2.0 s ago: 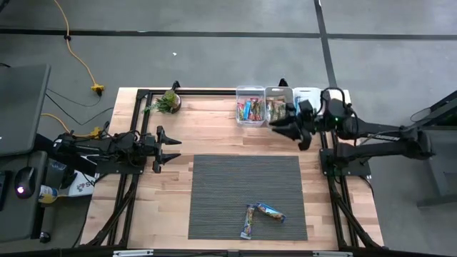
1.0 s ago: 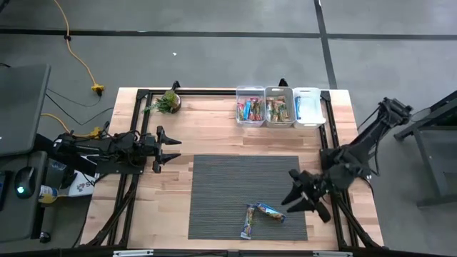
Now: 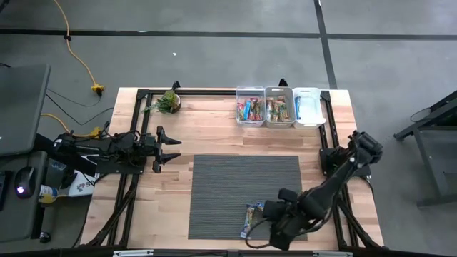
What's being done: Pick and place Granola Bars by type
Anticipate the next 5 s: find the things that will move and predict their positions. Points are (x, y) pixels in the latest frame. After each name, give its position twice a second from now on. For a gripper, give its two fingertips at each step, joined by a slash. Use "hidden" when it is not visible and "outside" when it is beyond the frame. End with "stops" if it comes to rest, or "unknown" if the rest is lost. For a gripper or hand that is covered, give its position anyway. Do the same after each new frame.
blue granola bar with white back: (271, 212) hidden hidden hidden hidden hidden hidden (253, 201) (238, 181) (224, 160) (260, 106)
robot's right gripper: (272, 225)/(274, 217) (270, 219)/(275, 207) (271, 218)/(275, 207) (269, 221)/(273, 210) (269, 217)/(274, 207) (272, 213)/(274, 208) (268, 211)/(269, 209) (252, 203)/(252, 201) (229, 201)/(229, 199) (211, 182)/(212, 179) (260, 97)/(262, 96)

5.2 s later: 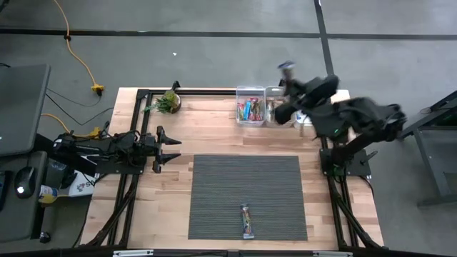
blue granola bar with white back: (288, 75) (304, 83) (303, 100) hidden hidden hidden (298, 115) hidden (298, 115) stops
clear bin of colourful bars: (251, 106) (251, 106) (251, 106) (251, 106) (251, 106) (245, 106) (237, 106) stops
grey bin of brown bars: (279, 107) (279, 107) (279, 107) (279, 107) (279, 107) (274, 108) (266, 109) stops
white plastic bin: (308, 108) (308, 108) (308, 108) (308, 108) (308, 108) (303, 109) (296, 110) stops
robot's right gripper: (287, 80)/(289, 79) (302, 93)/(304, 92) (302, 107)/(304, 107) (306, 101)/(307, 101) (301, 109)/(303, 109) (292, 109)/(296, 109) (289, 95)/(294, 94) (282, 103)/(282, 101) (282, 145)/(278, 141) (271, 175)/(266, 170) (245, 195)/(245, 187)

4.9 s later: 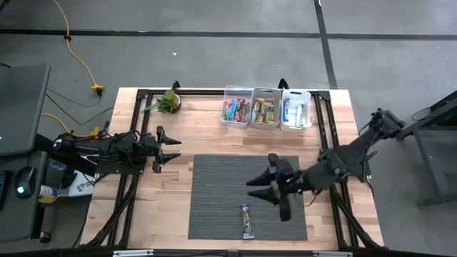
robot's right gripper: (249, 192)/(248, 185) (239, 203)/(243, 196) (247, 215)/(250, 211) (250, 224)/(256, 220) (242, 217)/(251, 211) (242, 217)/(251, 212) (240, 215)/(249, 210) (238, 212)/(248, 208) stops

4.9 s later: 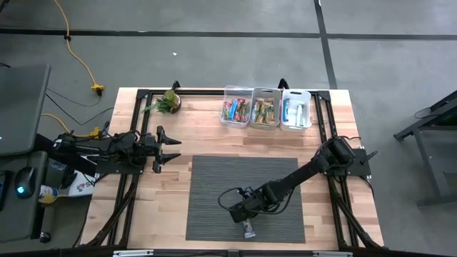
robot's right gripper: (241, 211)/(245, 208) (234, 212)/(239, 210) (234, 209)/(239, 206) (231, 219)/(236, 213) (218, 225)/(222, 216) (238, 220)/(243, 213) (233, 228)/(239, 220) (236, 221)/(243, 212) (234, 217)/(241, 209) stops

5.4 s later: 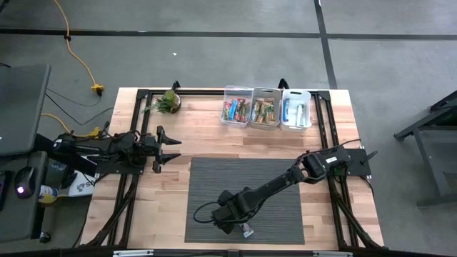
blue and brown granola bar: (241, 222) (238, 222) (229, 217) (225, 192) (230, 155) (234, 119) (288, 93) (293, 96) (292, 109) (292, 114) (291, 114)
robot's right gripper: (233, 215)/(237, 211) (232, 215)/(234, 212) (221, 206)/(223, 202) (206, 192)/(208, 187) (207, 171)/(208, 166) (232, 110)/(235, 105) (281, 70)/(286, 67) (296, 80)/(300, 78) (293, 99)/(296, 98) (290, 105)/(295, 104) (283, 103)/(290, 101)

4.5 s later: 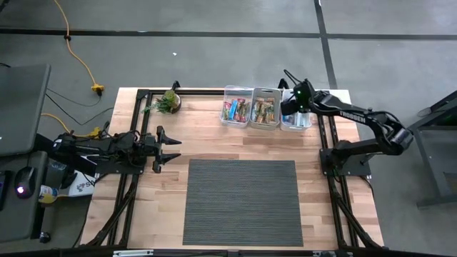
robot's right gripper: (290, 105)/(295, 104) (283, 103)/(290, 101) (287, 102)/(289, 100) (311, 118)/(311, 118) (298, 131)/(298, 131) (297, 141)/(297, 141) (305, 139)/(305, 139) (298, 147)/(298, 147) (293, 156)/(293, 156) (289, 157)/(289, 157) (285, 146)/(285, 146)

